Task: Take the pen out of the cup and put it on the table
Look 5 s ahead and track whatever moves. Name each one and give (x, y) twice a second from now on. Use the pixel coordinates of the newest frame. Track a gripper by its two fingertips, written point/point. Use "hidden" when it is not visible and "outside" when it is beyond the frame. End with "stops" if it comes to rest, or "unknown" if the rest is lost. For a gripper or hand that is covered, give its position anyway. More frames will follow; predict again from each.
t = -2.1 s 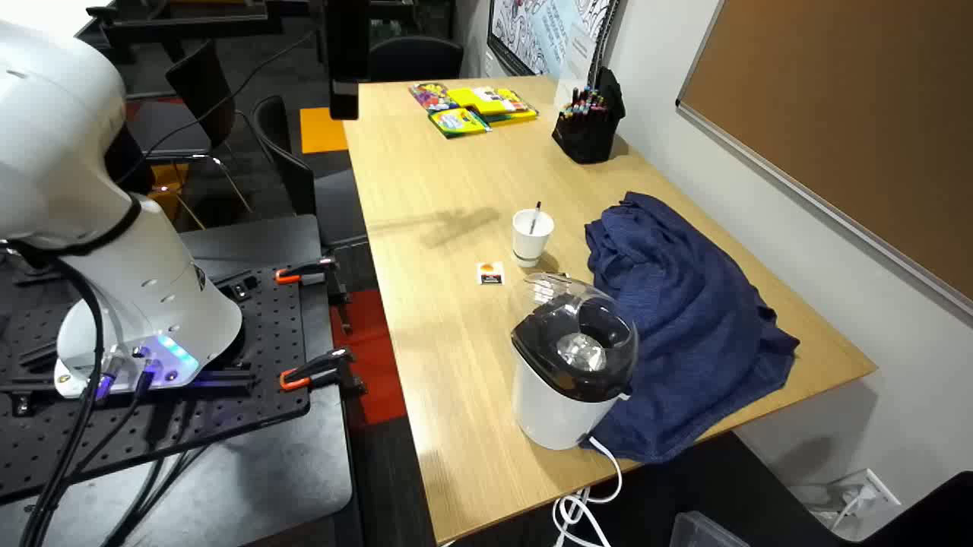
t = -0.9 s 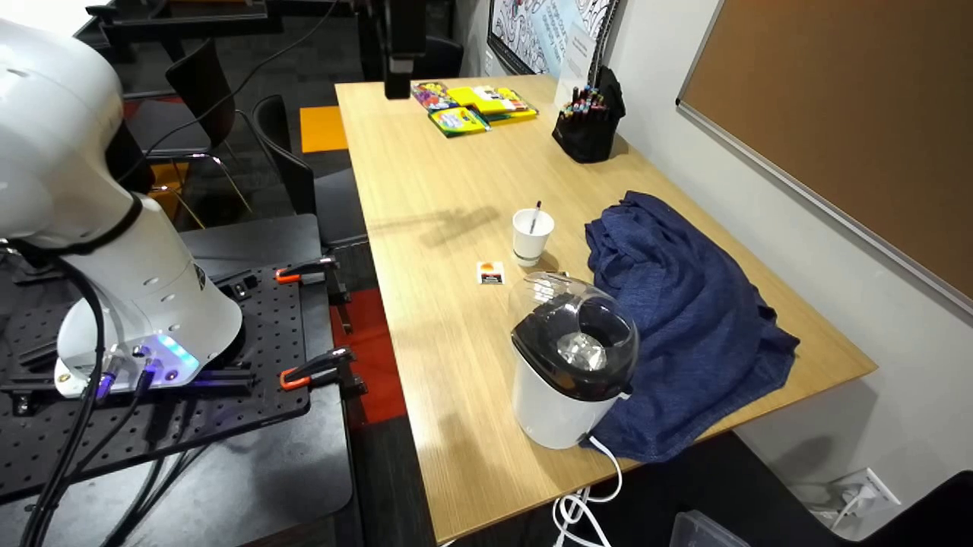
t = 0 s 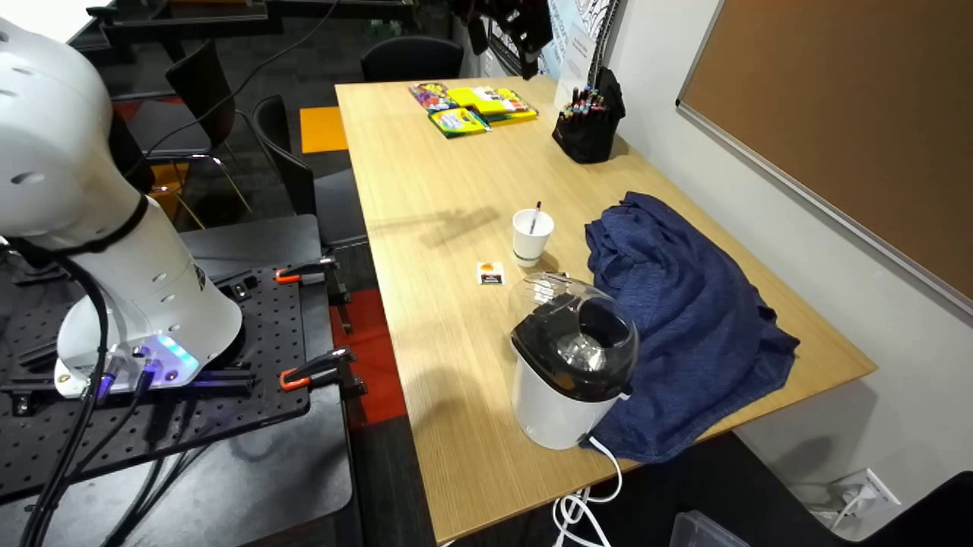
gripper: (532, 73)/(485, 52) (531, 105)/(480, 89) (530, 127)/(480, 111) (526, 122)/(477, 107) (530, 131)/(482, 119) (546, 159)/(501, 149) (543, 187)/(504, 175) (539, 200)/(507, 190) (540, 203)/(514, 195) (543, 206)/(520, 198) (543, 210)/(522, 202)

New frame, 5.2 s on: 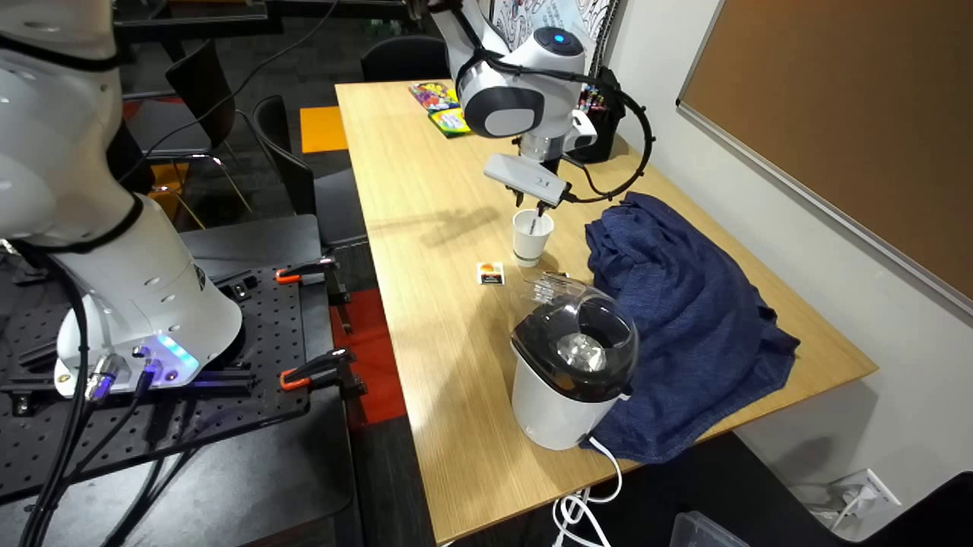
dark purple pen: (532, 229) (532, 229) (532, 229) (532, 229) (532, 229) (531, 231) (530, 230) (531, 220) (527, 196) (514, 180) (494, 194)
gripper: (542, 213)/(521, 205) (542, 218)/(522, 210) (541, 222)/(523, 214) (544, 224)/(527, 217) (545, 228)/(530, 221) (539, 230)/(526, 224) (534, 226)/(530, 224) (541, 213)/(537, 212) (536, 183)/(532, 182) (528, 155)/(523, 154) (503, 179)/(499, 177)

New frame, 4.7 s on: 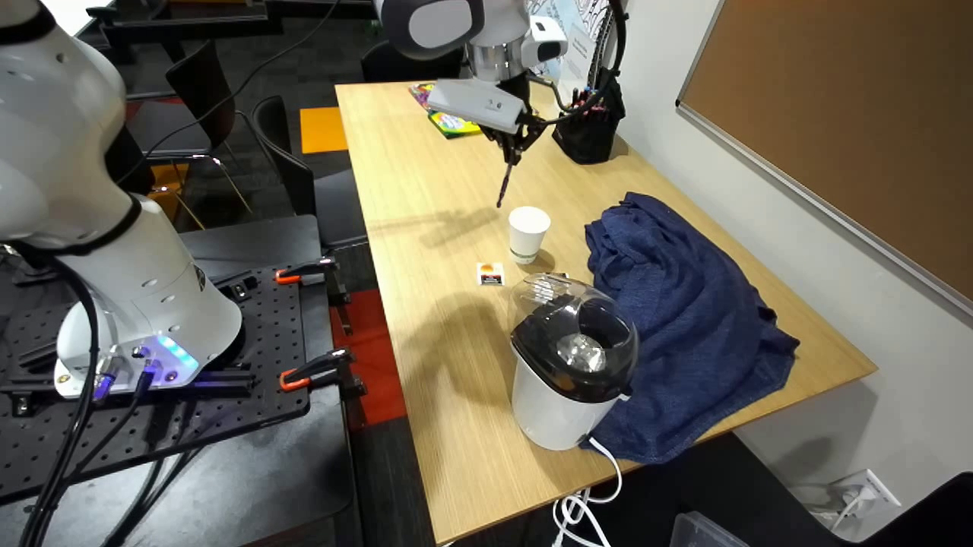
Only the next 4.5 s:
dark purple pen: (506, 179) (485, 205) (486, 205) (495, 212) (490, 234) (484, 257) (480, 276) (488, 292) stops
gripper: (517, 161)/(513, 159) (498, 191)/(494, 189) (500, 192)/(496, 189) (510, 201)/(508, 197) (504, 224)/(503, 221) (494, 258)/(493, 254) (491, 275)/(491, 272) (497, 282)/(495, 265) (505, 268)/(500, 235) (506, 223)/(500, 189)

